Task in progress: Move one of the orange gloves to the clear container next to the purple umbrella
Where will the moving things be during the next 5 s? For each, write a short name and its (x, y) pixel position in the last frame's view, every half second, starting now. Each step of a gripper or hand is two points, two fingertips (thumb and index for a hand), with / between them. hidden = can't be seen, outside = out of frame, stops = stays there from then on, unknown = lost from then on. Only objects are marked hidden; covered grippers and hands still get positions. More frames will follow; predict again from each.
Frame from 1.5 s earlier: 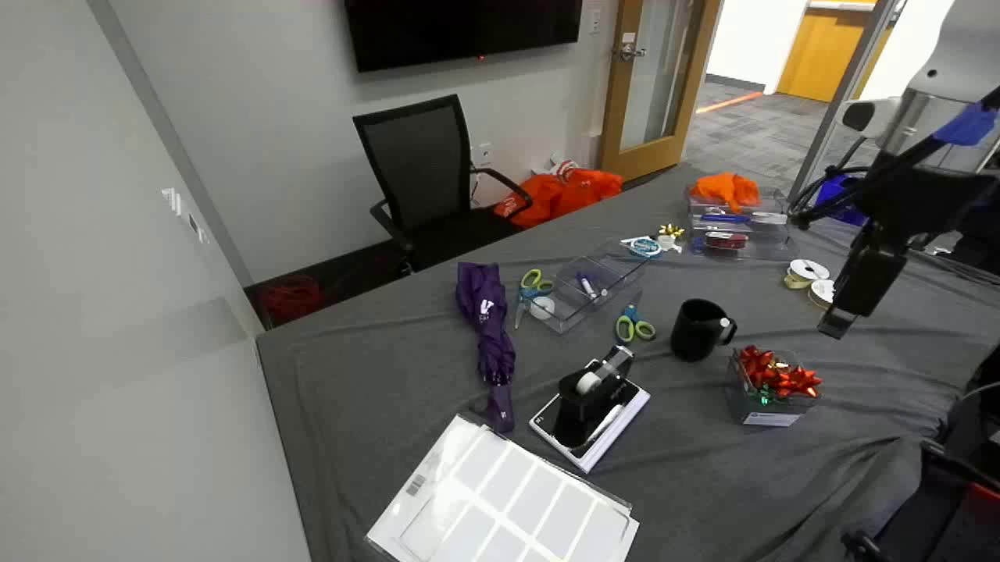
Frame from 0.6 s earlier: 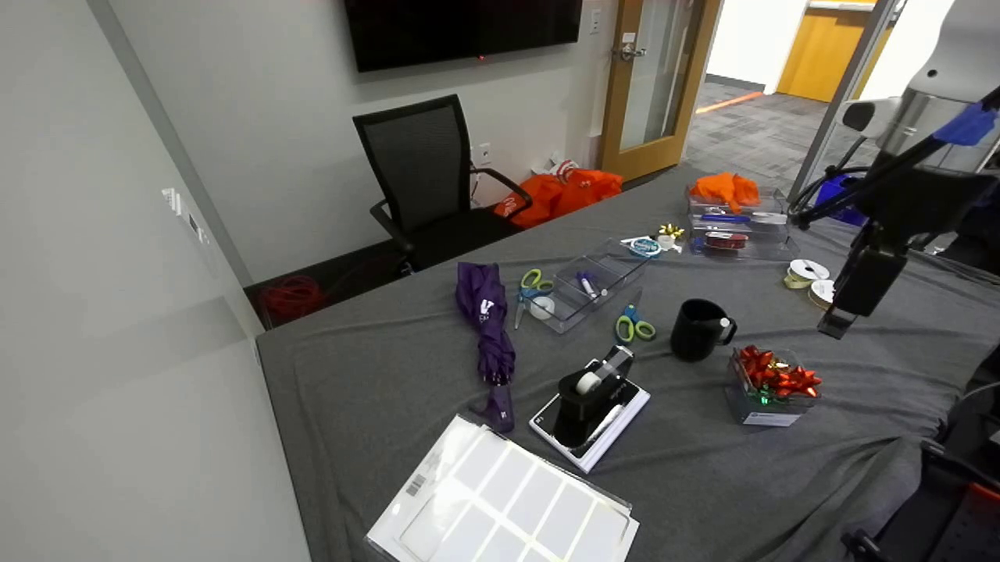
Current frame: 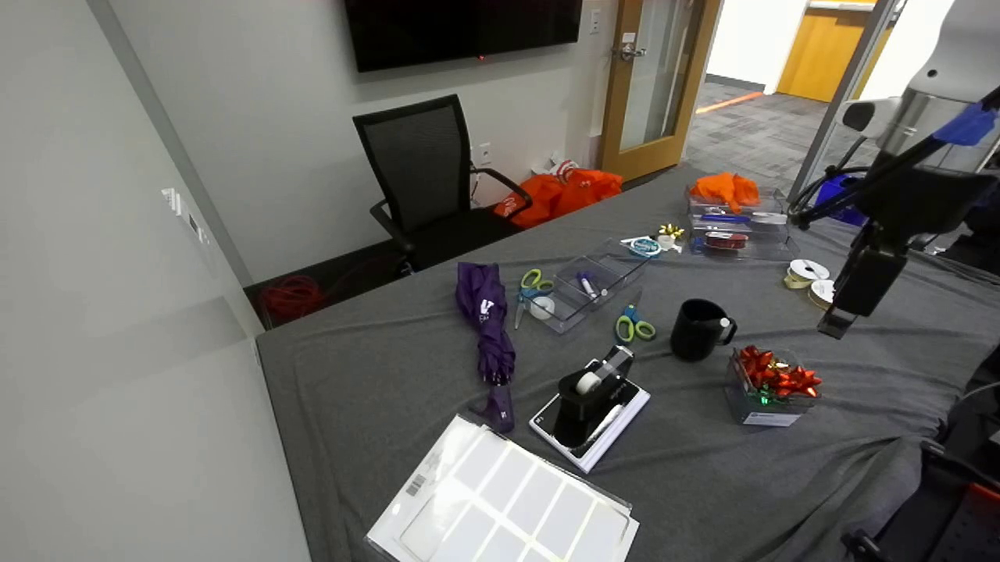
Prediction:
gripper: (840, 286)/(828, 325) (819, 244)/(797, 270) (779, 179)/(740, 185) (738, 147)/(697, 148) (782, 140)/(736, 148) (781, 139)/(735, 147) (771, 142)/(726, 147) (763, 145)/(721, 147) (776, 139)/(735, 143) (783, 144)/(743, 149) (774, 151)/(734, 154)

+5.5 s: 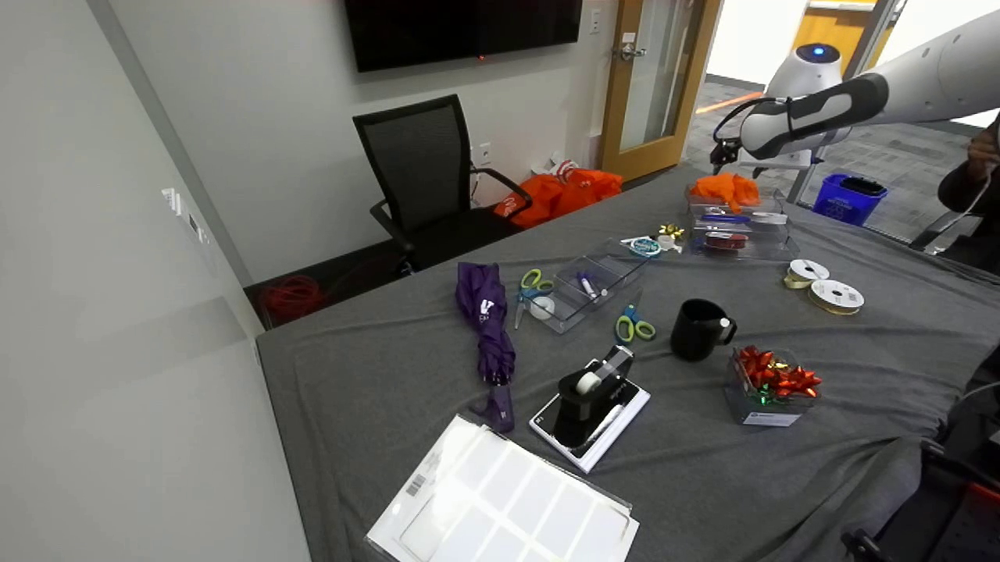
gripper: (754, 174)/(718, 172) (750, 181)/(714, 180) (744, 191)/(710, 190) (748, 192)/(713, 192) (744, 199)/(717, 199) (734, 202)/(724, 202) (733, 194)/(733, 194) (734, 172)/(734, 172) (722, 177)/(721, 177) (708, 188)/(708, 188) (719, 193)/(719, 193)

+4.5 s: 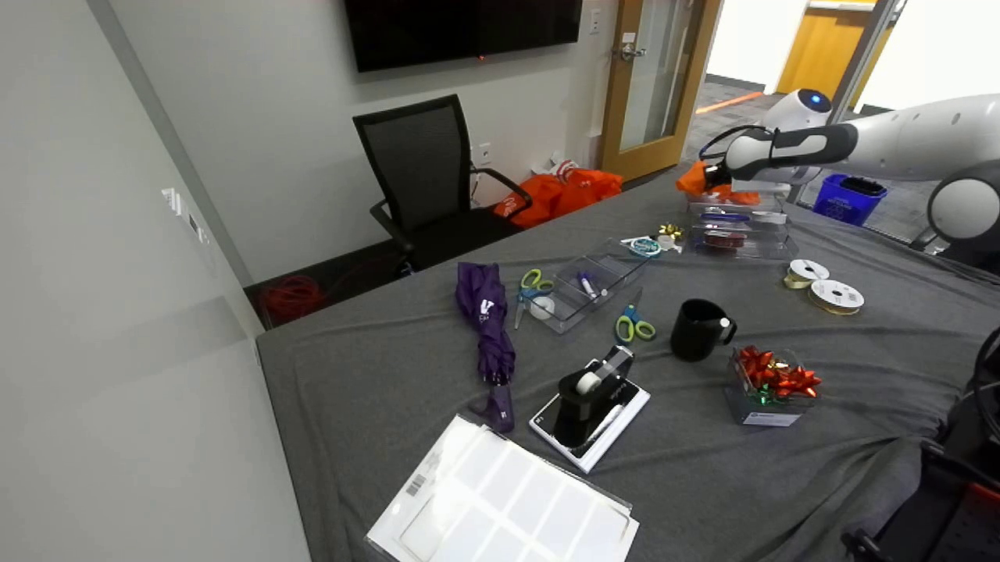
orange glove: (698, 180) (707, 184) (715, 188) (719, 192) (715, 197) (704, 202) (665, 208) (653, 224) (646, 239) (639, 240) (621, 235)
human hand: outside outside outside (982, 138)/(992, 150) (977, 127)/(987, 138) (969, 113)/(980, 124) (950, 94)/(961, 111) (912, 123)/(922, 140) outside outside outside
gripper: (709, 188)/(708, 188) (720, 194)/(719, 194) (733, 202)/(733, 202) (737, 203)/(736, 203) (730, 203)/(729, 203) (705, 202)/(705, 202) (673, 201)/(672, 201) (663, 221)/(663, 221) (656, 235)/(656, 235) (648, 236)/(647, 236) (624, 230)/(624, 230)

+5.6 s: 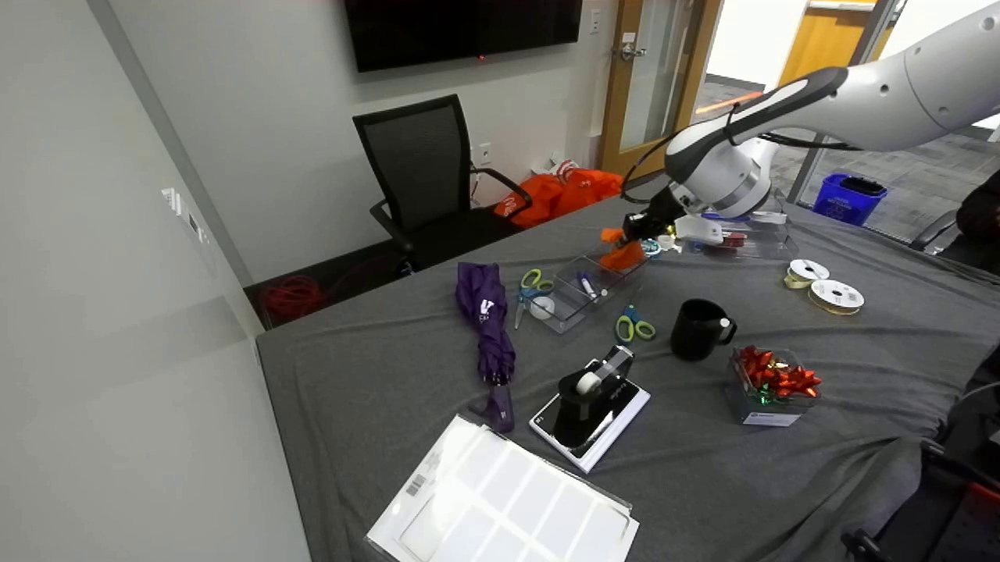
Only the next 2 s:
gripper: (621, 246)/(621, 246) (629, 252)/(616, 251) (637, 235)/(612, 234) (638, 215)/(611, 215) (653, 197)/(627, 200)

